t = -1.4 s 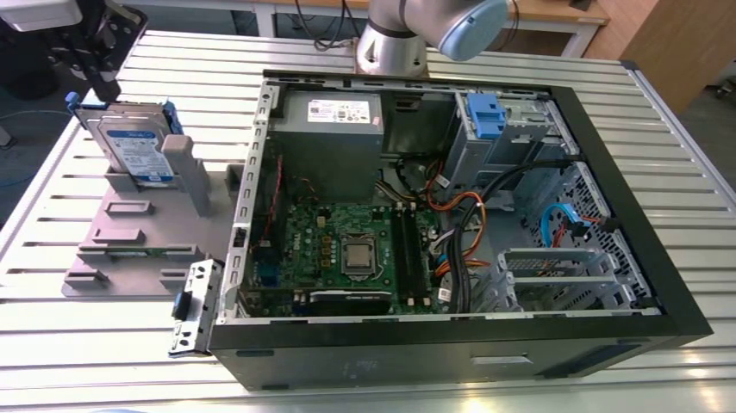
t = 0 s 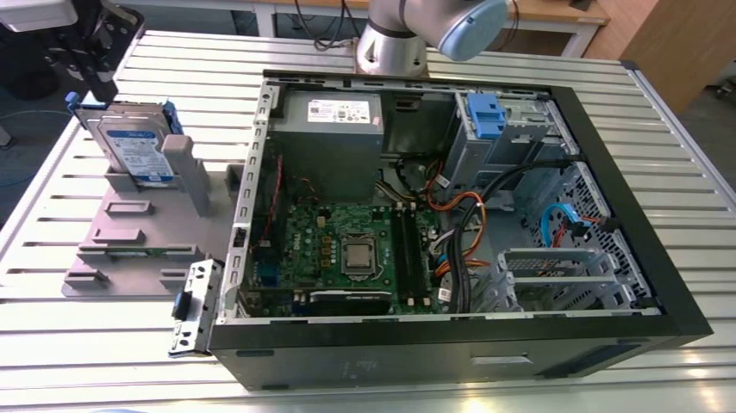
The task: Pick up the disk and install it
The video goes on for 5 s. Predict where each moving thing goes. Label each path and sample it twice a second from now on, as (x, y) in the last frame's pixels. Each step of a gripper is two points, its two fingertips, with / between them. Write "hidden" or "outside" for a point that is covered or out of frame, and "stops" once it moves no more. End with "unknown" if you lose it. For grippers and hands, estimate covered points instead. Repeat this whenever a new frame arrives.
gripper: (112, 98)/(112, 98) (111, 98)/(110, 98) (109, 98)/(109, 98) (108, 98)/(107, 98) (106, 99)/(105, 99) (103, 100)/(103, 100) (102, 100)/(102, 100) stops

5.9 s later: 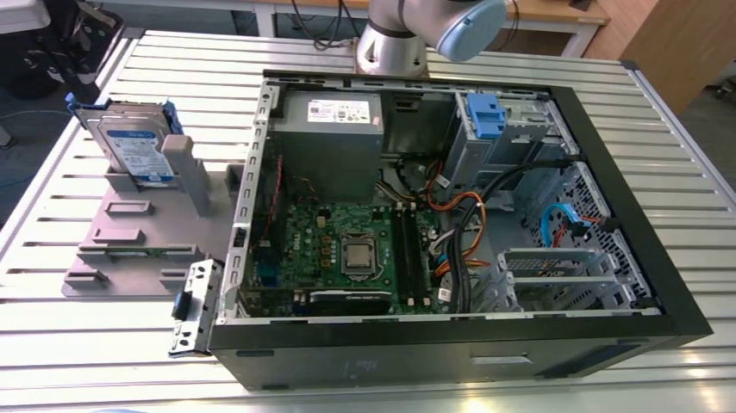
gripper: (94, 100)/(94, 100) (94, 101)/(93, 101) (94, 102)/(93, 102) (96, 104)/(95, 104) (101, 106)/(100, 106) (109, 108)/(109, 108) stops

